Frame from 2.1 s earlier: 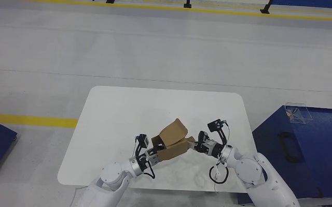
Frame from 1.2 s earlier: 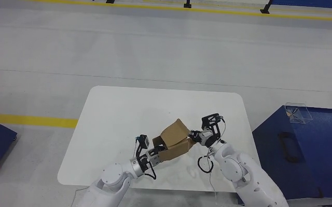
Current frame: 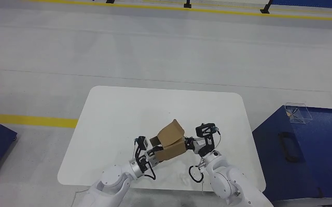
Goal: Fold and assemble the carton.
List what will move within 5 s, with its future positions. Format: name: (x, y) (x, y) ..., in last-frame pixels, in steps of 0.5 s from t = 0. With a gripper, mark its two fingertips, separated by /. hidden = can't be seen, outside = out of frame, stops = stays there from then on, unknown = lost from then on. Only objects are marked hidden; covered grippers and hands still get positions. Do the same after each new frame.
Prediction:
robot's right gripper: (176, 134)/(202, 126) (185, 127)/(208, 121) (187, 143)/(205, 138) (187, 140)/(199, 137) (186, 137)/(198, 133) (183, 140)/(196, 135) (186, 136)/(199, 133) (183, 138)/(196, 134) (181, 140)/(195, 135) (187, 136)/(200, 133) (181, 141)/(194, 138)

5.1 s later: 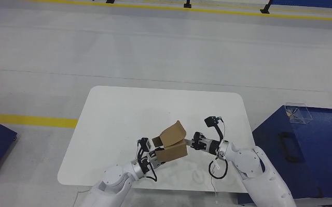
brown cardboard carton: (171, 143) (173, 141) (174, 138) (181, 140) (182, 144) (176, 151) (169, 157) (171, 155) stops
robot's left gripper: (176, 147)/(176, 146) (177, 146)/(177, 146) (180, 142)/(180, 142) (180, 142)/(180, 142) (198, 160)/(198, 160) (182, 162)/(182, 162) (177, 167)/(176, 167) (189, 165)/(175, 158) (199, 168)/(173, 145) (201, 170)/(176, 145) (169, 158)/(161, 131)
robot's right gripper: (181, 141)/(194, 137) (214, 118)/(222, 119) (232, 113)/(237, 115) (232, 113)/(237, 115) (232, 113)/(237, 115) (232, 113)/(237, 115) (232, 113)/(237, 115) (232, 113)/(237, 115) (232, 113)/(237, 115) (232, 113)/(237, 115) (212, 124)/(226, 123)

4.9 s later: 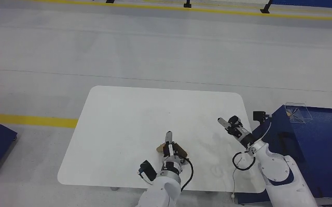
brown cardboard carton: (173, 154) (173, 154) (173, 154) (172, 155) (172, 155) (172, 155) (172, 155) (169, 153) (164, 149) (162, 148) (161, 148)
robot's left gripper: (184, 158)/(168, 131) (151, 182)/(160, 154) (158, 182)/(172, 155) (160, 174)/(171, 146) (156, 179)/(167, 155) (158, 178)/(171, 154) (157, 171)/(170, 145) (156, 167)/(165, 140) stops
robot's right gripper: (219, 119)/(230, 119) (193, 142)/(212, 136) (182, 148)/(202, 141) (179, 148)/(199, 142) (178, 148)/(197, 141) (179, 148)/(199, 142) (188, 148)/(205, 142) (183, 158)/(200, 151) (174, 147)/(193, 141) (175, 137)/(194, 136) (175, 137)/(194, 136)

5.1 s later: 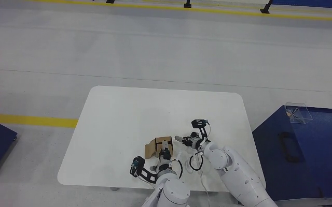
robot's left gripper: (156, 167)/(165, 140) (151, 156)/(152, 136) (151, 156)/(152, 137) (154, 165)/(150, 147) (153, 164)/(144, 150) (152, 158)/(141, 144) (146, 153)/(134, 141) (144, 147)/(132, 141) (150, 152)/(138, 140) (148, 152)/(134, 139) (142, 148)/(125, 139)
robot's right gripper: (175, 137)/(194, 136) (181, 128)/(201, 125) (181, 128)/(201, 125) (173, 132)/(195, 122) (163, 139)/(185, 125) (161, 141)/(183, 127) (161, 140)/(182, 125) (160, 140)/(181, 125) (160, 140)/(182, 125) (160, 141)/(181, 125) (158, 143)/(180, 127)

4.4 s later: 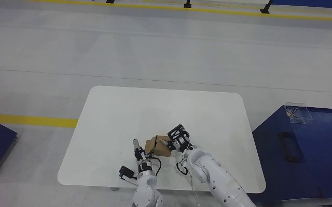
brown cardboard carton: (159, 146) (161, 146) (163, 147) (171, 147) (176, 147) (176, 147) stops
robot's left gripper: (148, 152)/(134, 139) (143, 149)/(127, 139) (147, 144)/(131, 137) (157, 146)/(144, 137) (162, 148)/(151, 138) (159, 144)/(149, 130) (156, 148)/(153, 127) (150, 150)/(164, 132) (157, 154)/(172, 141) (164, 153)/(175, 143) (170, 154)/(180, 144)
robot's right gripper: (160, 141)/(181, 125) (159, 142)/(180, 127) (159, 144)/(180, 128) (175, 132)/(199, 121) (187, 127)/(211, 120) (190, 124)/(215, 120) (188, 127)/(211, 124) (189, 129)/(214, 123) (180, 135)/(205, 127) (186, 131)/(211, 126) (187, 133)/(212, 126)

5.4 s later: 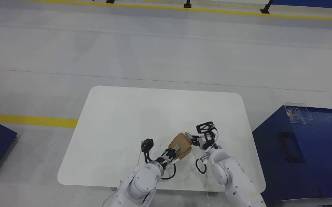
robot's left gripper: (172, 152)/(180, 144) (171, 152)/(179, 144) (169, 153)/(177, 144) (168, 153)/(177, 144) (168, 154)/(178, 143) (164, 153)/(178, 138) (164, 147)/(179, 137) (163, 140)/(187, 150) (164, 142)/(188, 156) (165, 138)/(186, 161) (168, 135)/(186, 154)
robot's right gripper: (184, 134)/(209, 126) (181, 137)/(204, 127) (180, 138)/(202, 127) (185, 132)/(208, 124) (183, 131)/(206, 123) (180, 139)/(202, 128) (189, 130)/(213, 123) (189, 128)/(212, 122) (181, 131)/(204, 122) (187, 126)/(210, 121) (187, 126)/(210, 120)

